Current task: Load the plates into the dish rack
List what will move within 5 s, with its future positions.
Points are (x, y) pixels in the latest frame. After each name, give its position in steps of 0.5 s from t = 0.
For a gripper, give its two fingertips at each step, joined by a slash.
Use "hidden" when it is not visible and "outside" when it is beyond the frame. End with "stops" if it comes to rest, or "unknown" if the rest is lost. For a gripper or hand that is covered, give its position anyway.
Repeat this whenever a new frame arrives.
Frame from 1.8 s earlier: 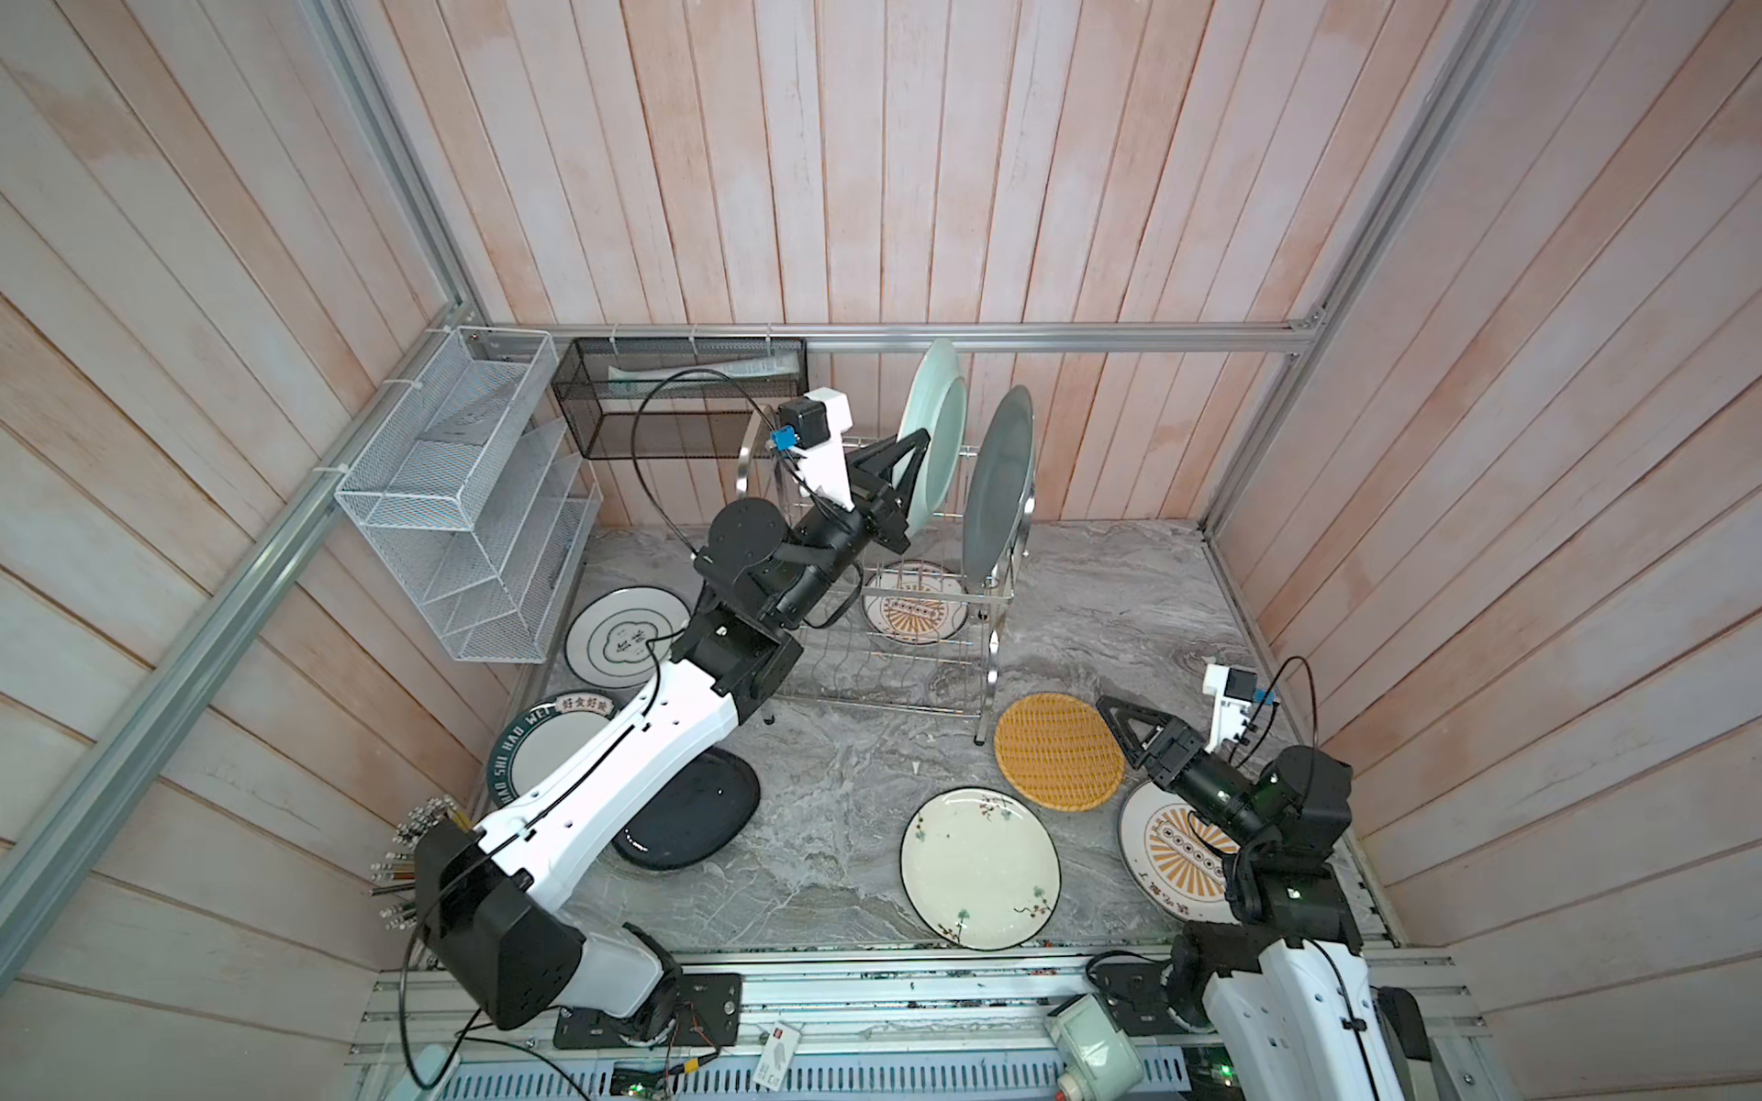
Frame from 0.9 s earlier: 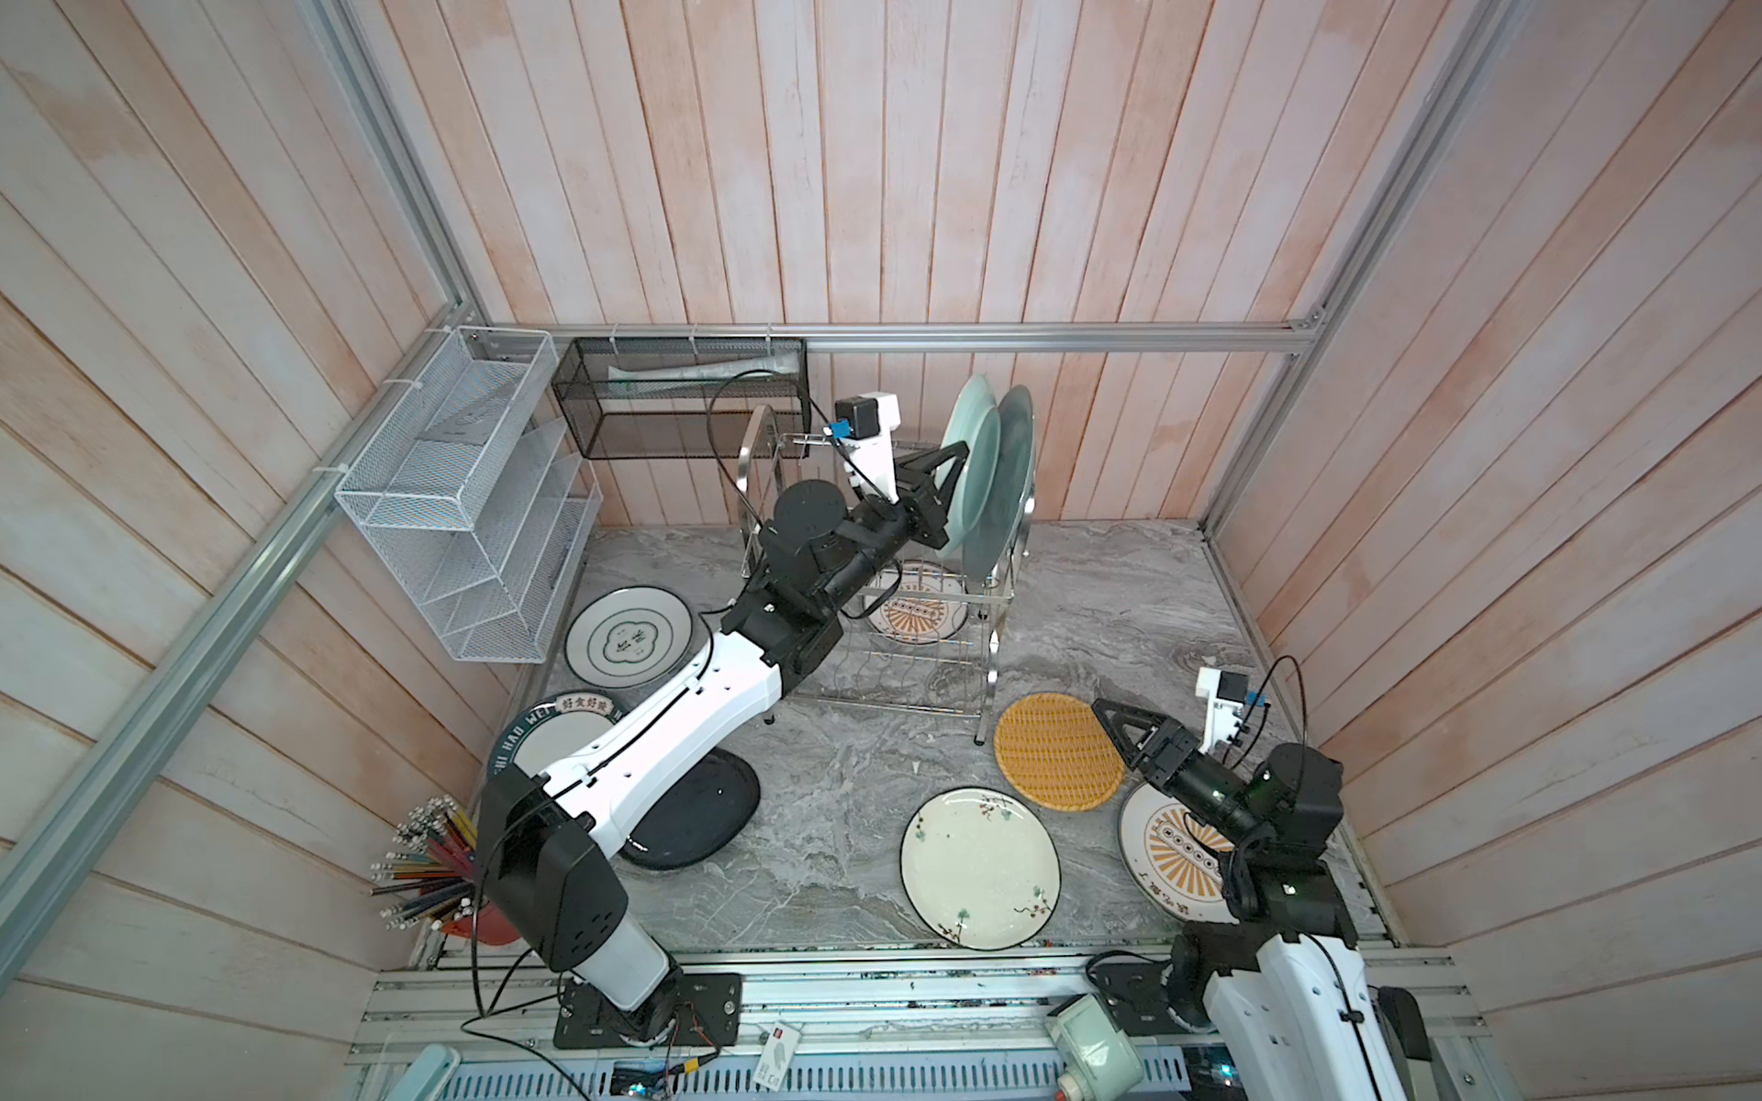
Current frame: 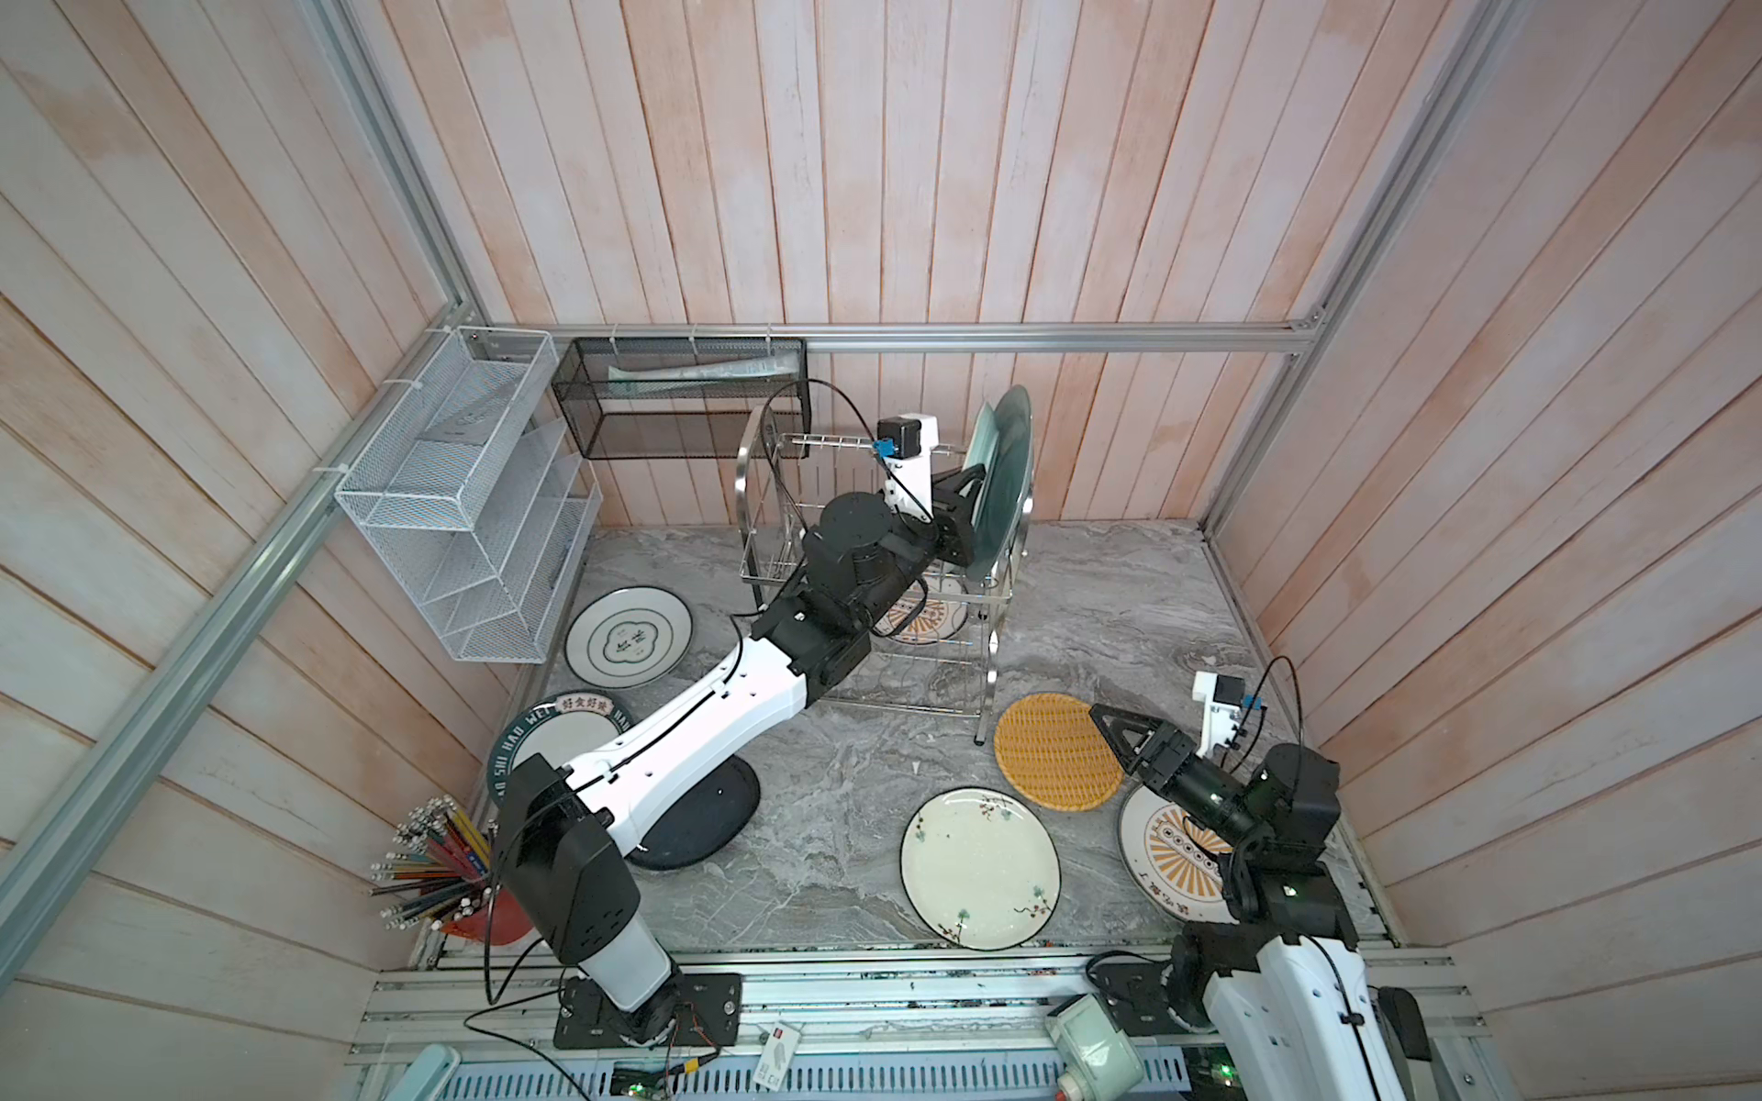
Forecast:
robot's left gripper: (975, 466)/(981, 467) (978, 469)/(987, 471) (980, 463)/(994, 467) (970, 442)/(999, 450) (889, 435)/(963, 474) (850, 630)/(894, 705) (839, 735)/(878, 798) stops
robot's right gripper: (1095, 708)/(1112, 724) (1093, 710)/(1112, 728) (1093, 713)/(1113, 730) (1095, 714)/(1118, 731) (1099, 713)/(1128, 732) (1098, 719)/(1131, 740) (1086, 744)/(1120, 777) (1099, 736)/(1138, 773) (1092, 709)/(1134, 736) (1084, 728)/(1114, 748) (1089, 737)/(1104, 747)

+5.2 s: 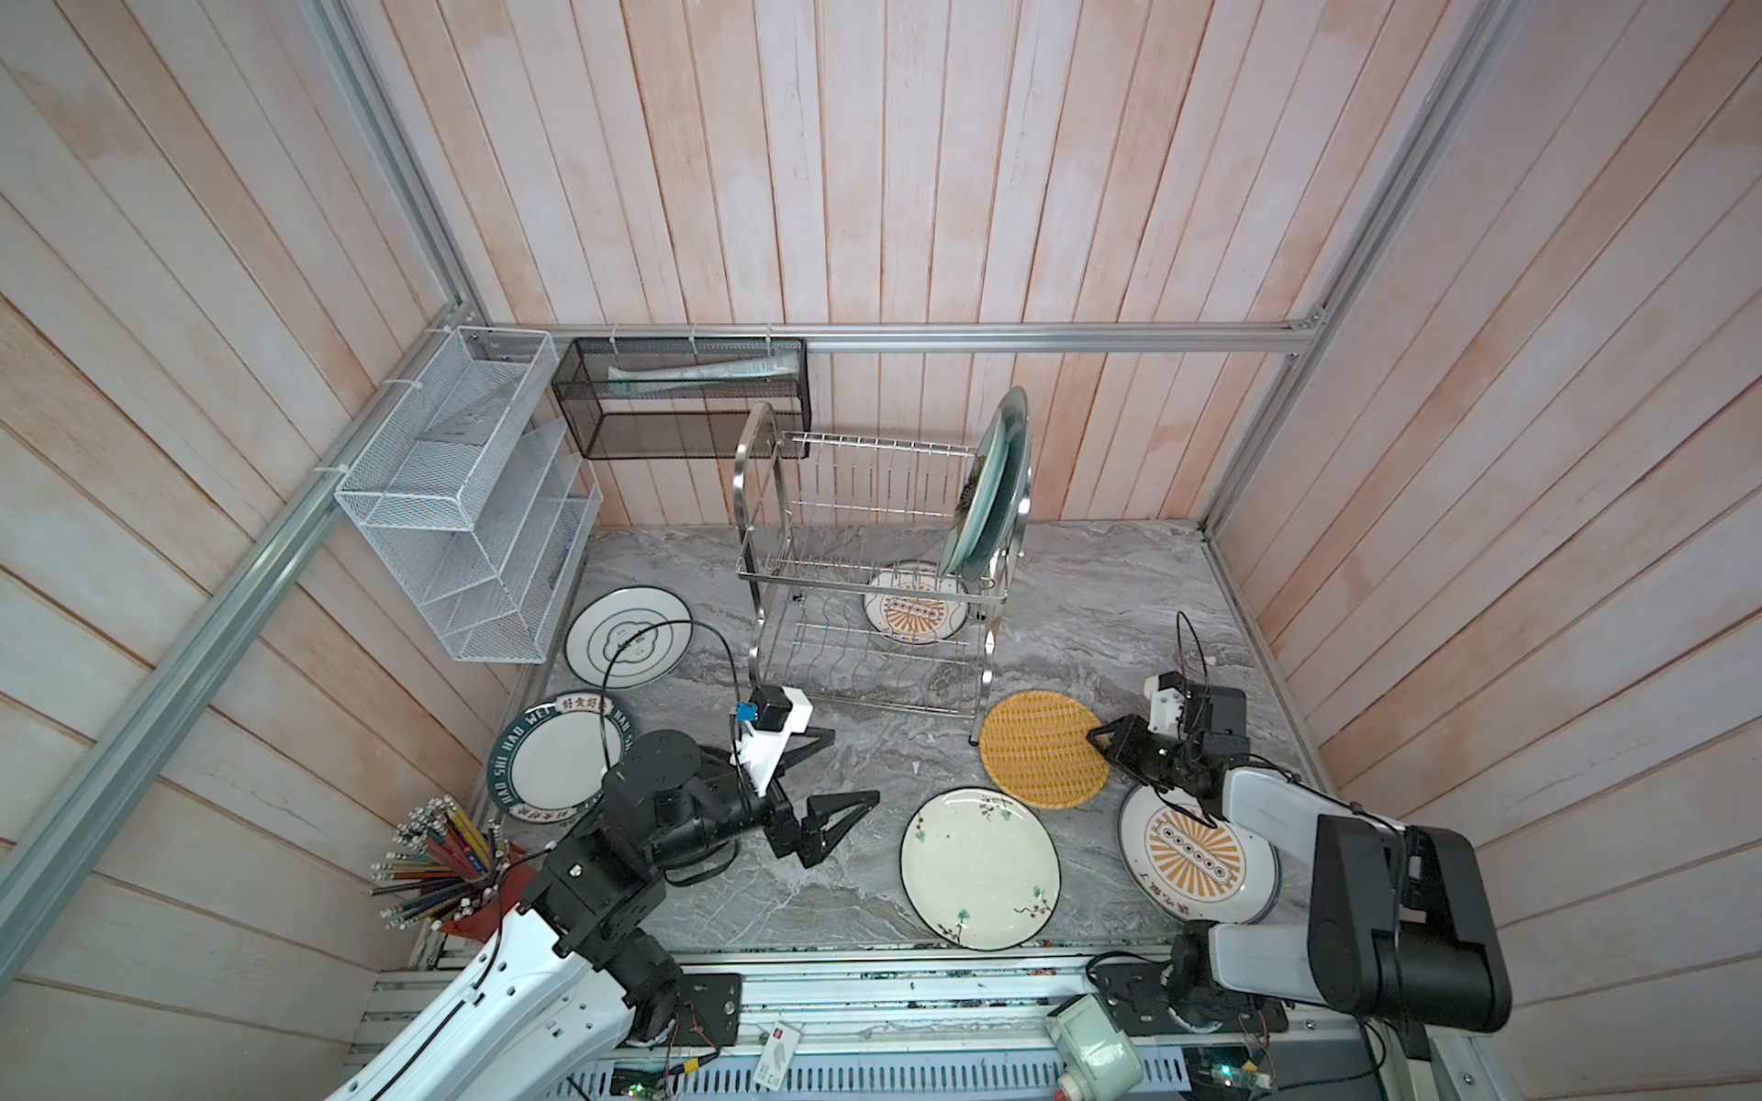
yellow woven-pattern plate: (1046, 749) (1046, 745) (1061, 734) (1090, 701) (1098, 695) (1098, 700) (1090, 710) (1056, 737) (1016, 743) (967, 649) (916, 520)
robot's left gripper: (837, 737)/(877, 797) (837, 737)/(877, 797) (834, 735)/(876, 794) (878, 741)/(917, 809) (1017, 736)/(1055, 817) (1093, 735)/(1101, 768) (1094, 748)/(1094, 751) (1057, 766)/(1058, 771) (997, 796)/(999, 802) (940, 717)/(943, 723) (902, 525)/(907, 529)
robot's right gripper: (1088, 735)/(1101, 745) (1085, 725)/(1092, 731) (1098, 725)/(1101, 728) (1147, 686)/(1151, 689) (1155, 693)/(1157, 698) (1154, 700)/(1157, 705) (1152, 707)/(1156, 714) (1131, 650)/(1160, 695) (1117, 672)/(1144, 707) (1073, 711)/(1100, 730) (1040, 743)/(1069, 758)

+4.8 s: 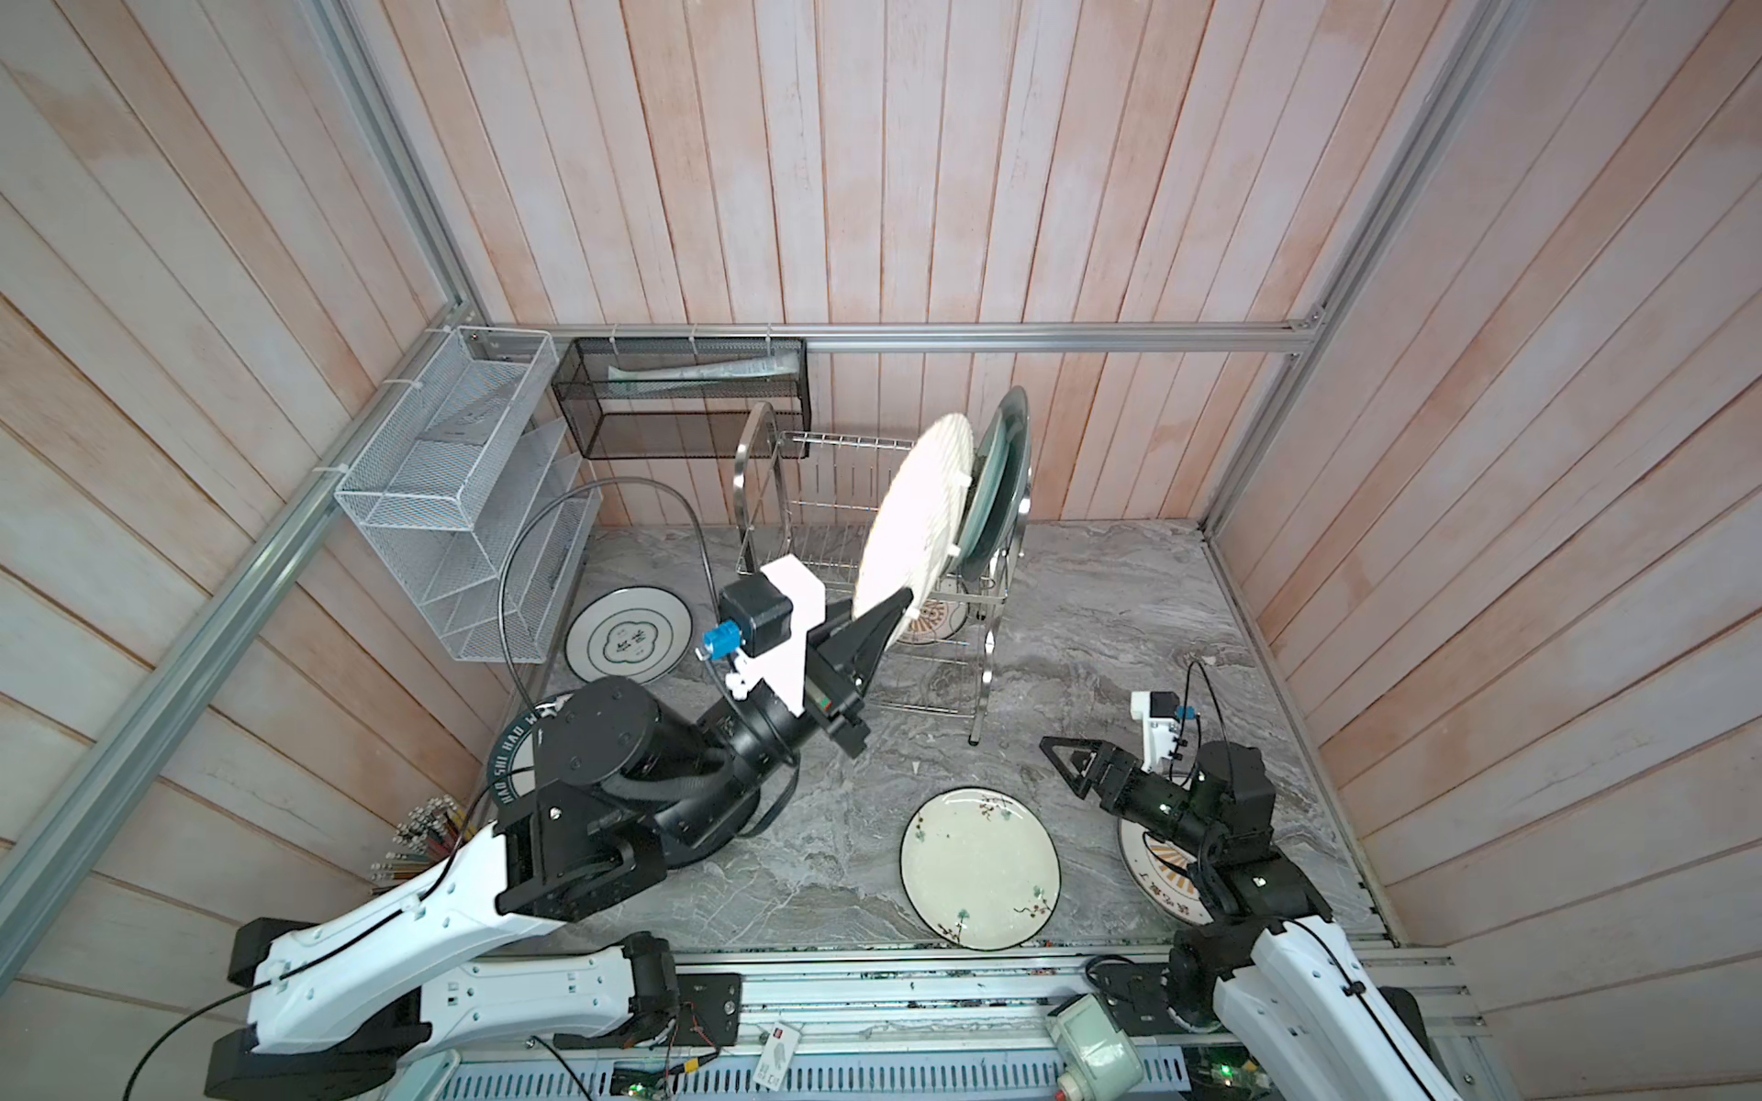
yellow woven-pattern plate: (914, 526) (919, 508) (925, 490) (932, 482) (942, 489) (955, 501) stops
robot's left gripper: (905, 590)/(910, 594) (924, 473)/(928, 475) (921, 483)/(924, 485) (928, 492)/(932, 493) (946, 499)/(949, 501) (956, 503)/(970, 509) (952, 494)/(969, 501) (931, 459)/(951, 466) (868, 473)/(895, 483) (787, 613)/(857, 645) (766, 705)/(829, 734)
robot's right gripper: (1044, 741)/(1073, 757) (1039, 745)/(1067, 757) (1036, 745)/(1064, 757) (1025, 749)/(1053, 762) (1026, 748)/(1054, 760) (1027, 748)/(1055, 761) (1029, 748)/(1056, 759) (1030, 751)/(1058, 763) (1032, 753)/(1061, 766) (1029, 756)/(1060, 771) (1031, 796)/(1064, 818)

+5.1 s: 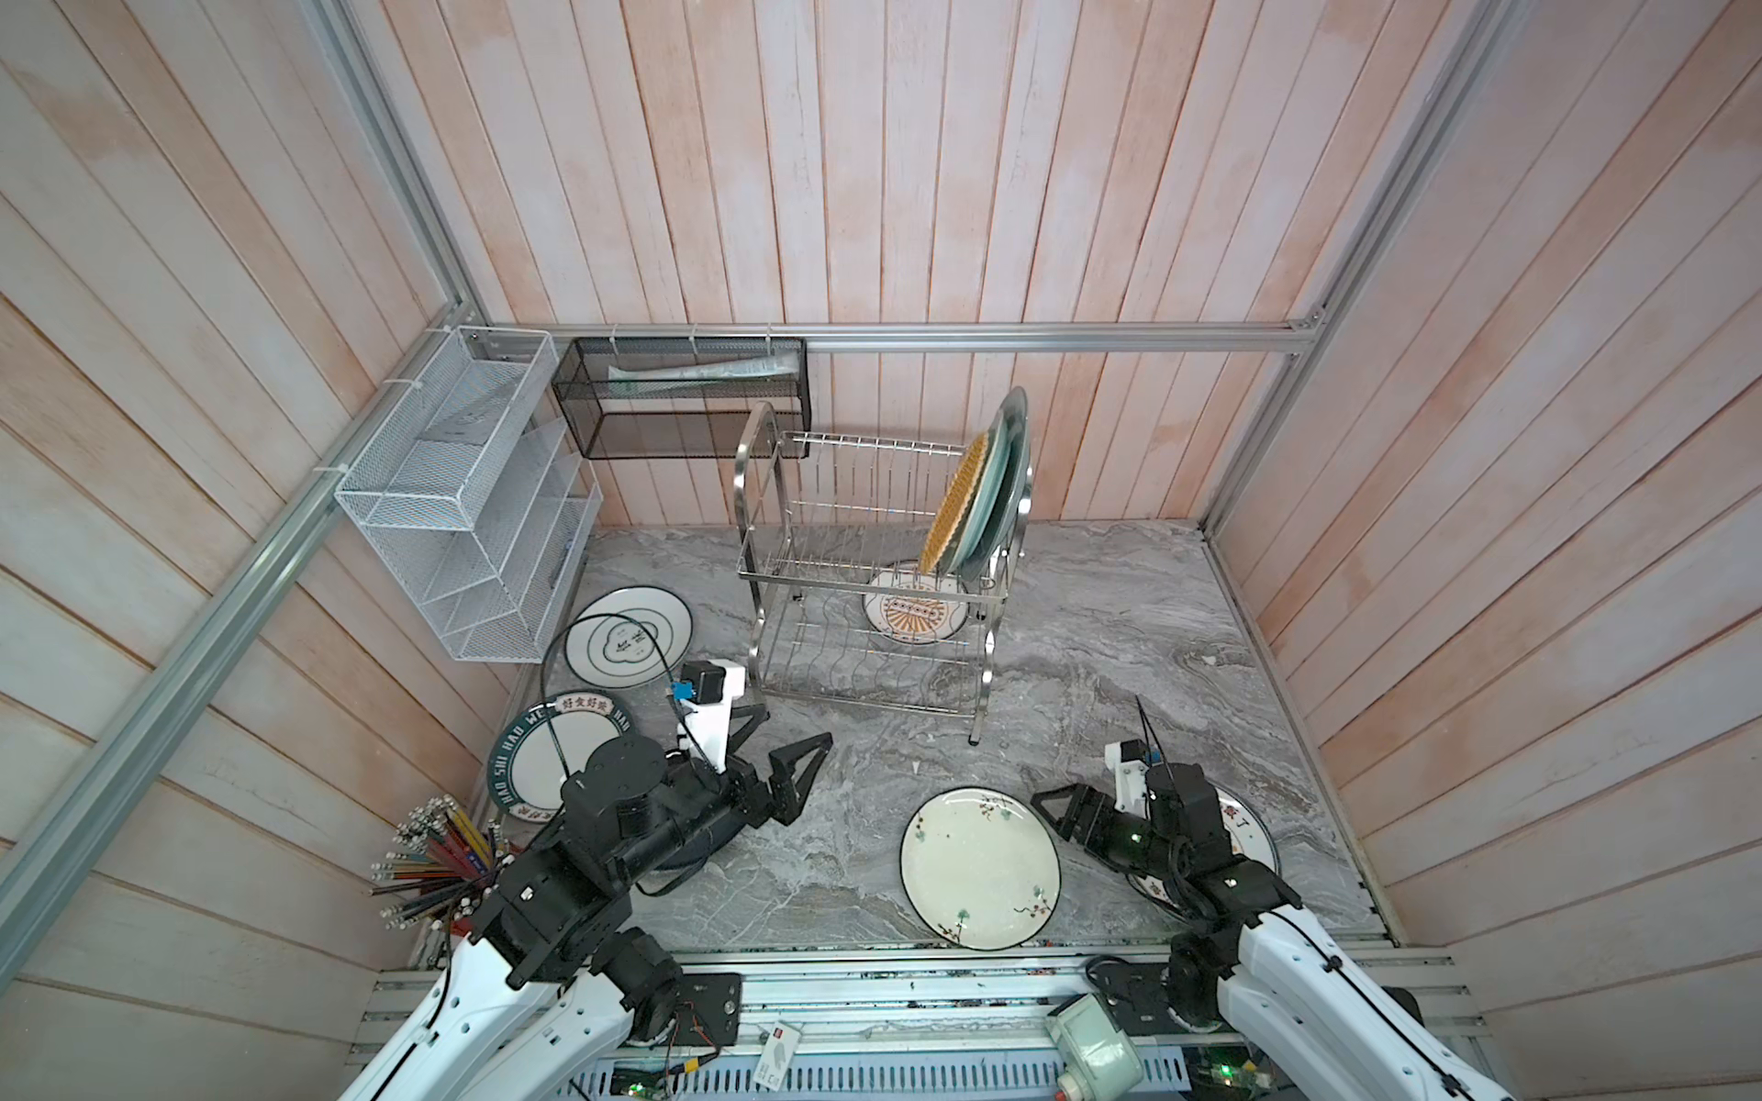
cream floral plate: (980, 867) (980, 867) (970, 862) (945, 849) (927, 840) (917, 837) (905, 837) (907, 815) (917, 789) (927, 765) (937, 740)
robot's left gripper: (769, 710)/(831, 739) (784, 724)/(843, 755) (796, 731)/(852, 764) (796, 729)/(851, 762) (794, 729)/(850, 761) (793, 728)/(849, 761) (792, 728)/(847, 760) (803, 729)/(851, 773) (884, 750)/(927, 822) (948, 788)/(978, 881) (955, 773)/(969, 833)
robot's right gripper: (1034, 800)/(1065, 822) (1030, 823)/(1053, 840) (1028, 841)/(1039, 847) (1010, 841)/(1014, 842) (988, 827)/(991, 829) (971, 823)/(983, 827) (964, 820)/(968, 822) (969, 794)/(972, 795) (1000, 749)/(1002, 751) (1007, 736)/(1010, 738) (1010, 734)/(1012, 736)

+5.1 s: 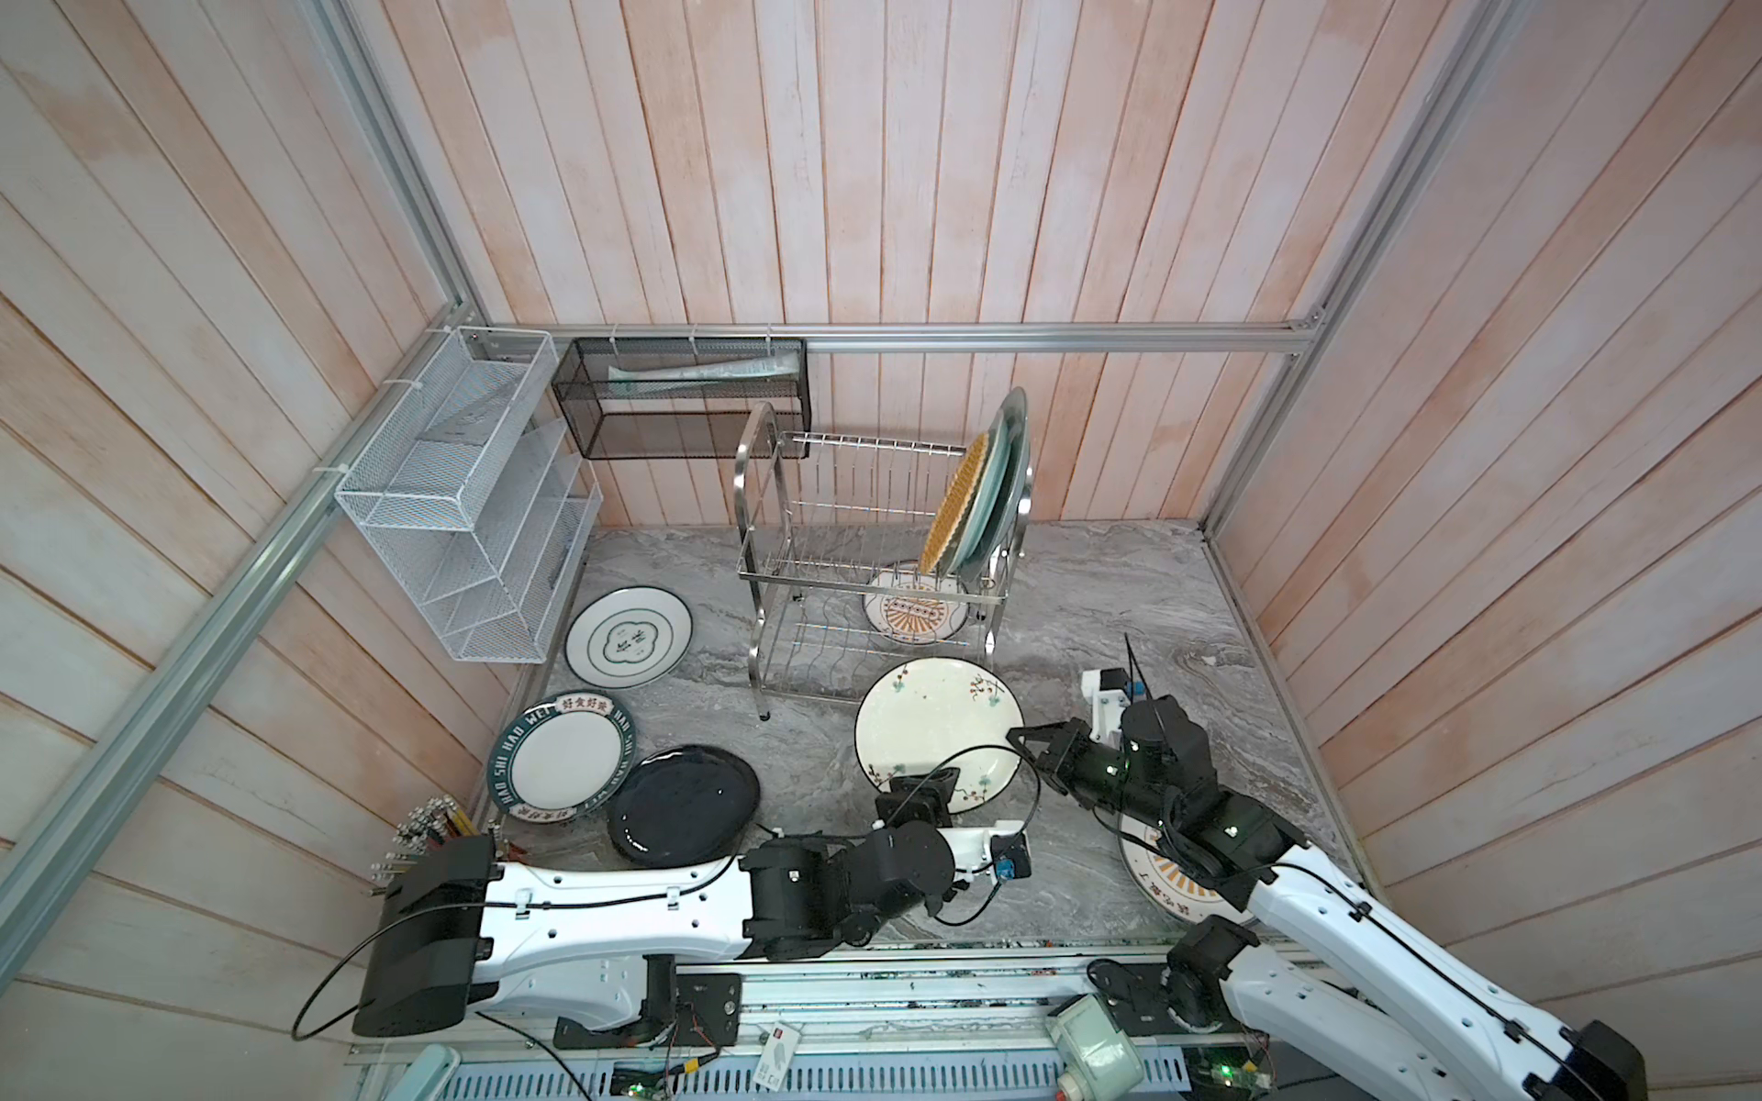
cream floral plate: (939, 735) (940, 734) (941, 733) (932, 750) (922, 737) (911, 635) (882, 494) (887, 454) (901, 464) (908, 465) (917, 478)
robot's left gripper: (957, 772)/(970, 828) (954, 765)/(962, 799) (951, 770)/(952, 776) (937, 791)/(939, 797) (903, 809)/(906, 816) (858, 668)/(864, 676) (864, 452)/(870, 456) (890, 450)/(894, 452) (890, 435)/(894, 436) (902, 441)/(906, 442) (913, 452)/(918, 452)
robot's right gripper: (1010, 733)/(1012, 735) (1011, 728)/(1012, 730) (1015, 724)/(1017, 727) (1006, 689)/(1022, 714) (1036, 670)/(1060, 676) (1020, 727)/(1045, 725) (999, 733)/(1022, 731) (989, 735)/(1012, 735) (978, 731)/(1002, 737) stops

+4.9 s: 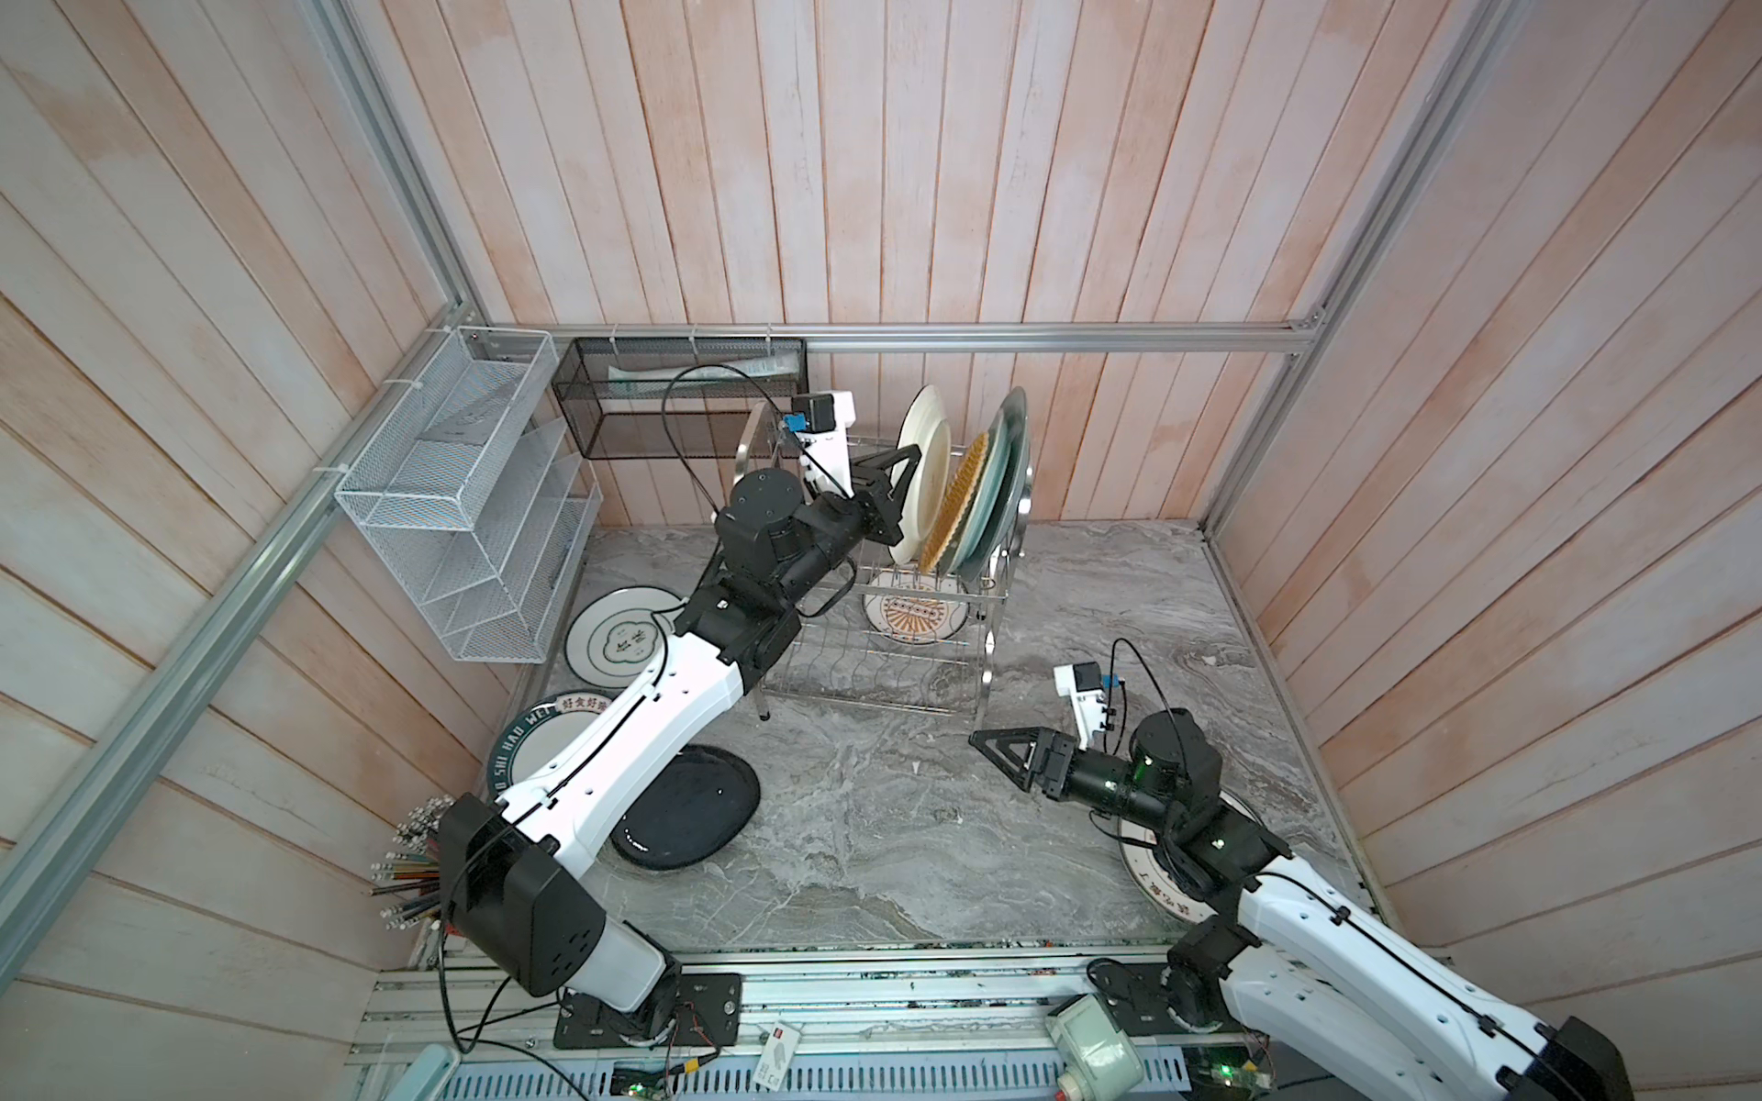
robot's left gripper: (912, 448)/(916, 448) (918, 459)/(922, 459) (933, 466)/(937, 467) (934, 460)/(946, 463) (931, 440)/(950, 444) (913, 429)/(958, 442) (784, 523)/(858, 557) (726, 697)/(791, 701) (710, 721)/(772, 699) (708, 702)/(763, 678) (711, 698)/(765, 675)
robot's right gripper: (975, 737)/(997, 743) (976, 738)/(998, 744) (976, 738)/(998, 744) (977, 737)/(999, 743) (980, 737)/(1001, 741) (983, 739)/(1005, 742) (996, 724)/(1026, 729) (993, 716)/(1026, 728) (971, 703)/(1007, 712) (962, 675)/(981, 678) (956, 654)/(966, 656)

